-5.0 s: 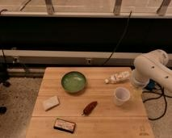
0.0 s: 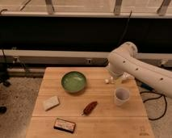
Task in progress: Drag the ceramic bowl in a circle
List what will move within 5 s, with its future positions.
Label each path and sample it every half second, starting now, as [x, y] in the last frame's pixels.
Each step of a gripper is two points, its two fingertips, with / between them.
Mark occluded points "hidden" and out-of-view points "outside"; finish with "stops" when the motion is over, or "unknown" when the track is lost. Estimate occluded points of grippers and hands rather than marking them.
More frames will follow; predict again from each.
robot gripper: [119, 87]/[110, 80] [117, 87]/[108, 80] [114, 87]/[106, 80] [112, 87]/[103, 80] [110, 87]/[101, 80] [107, 87]/[98, 80] [105, 87]/[96, 80] [103, 87]/[94, 80] [101, 87]/[91, 80] [98, 87]/[89, 80] [96, 87]/[87, 80]

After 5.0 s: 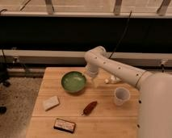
robot gripper: [96, 87]/[87, 80] [95, 87]/[86, 81] [94, 86]/[86, 81] [93, 86]/[86, 81] [92, 86]/[85, 82] [91, 86]/[85, 82] [90, 86]/[85, 83] [89, 86]/[85, 83] [88, 86]/[84, 83] [87, 86]/[84, 84] [86, 85]/[84, 84]

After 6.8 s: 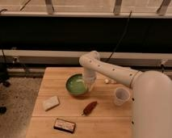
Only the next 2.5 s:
green ceramic bowl: [78, 85] [73, 90] [68, 87] [66, 82] [70, 77] [76, 75]
robot gripper: [89, 91]/[87, 89] [85, 95]/[82, 94] [80, 91]/[78, 89] [78, 86]/[75, 84] [81, 81]/[79, 80] [86, 80]/[84, 79]

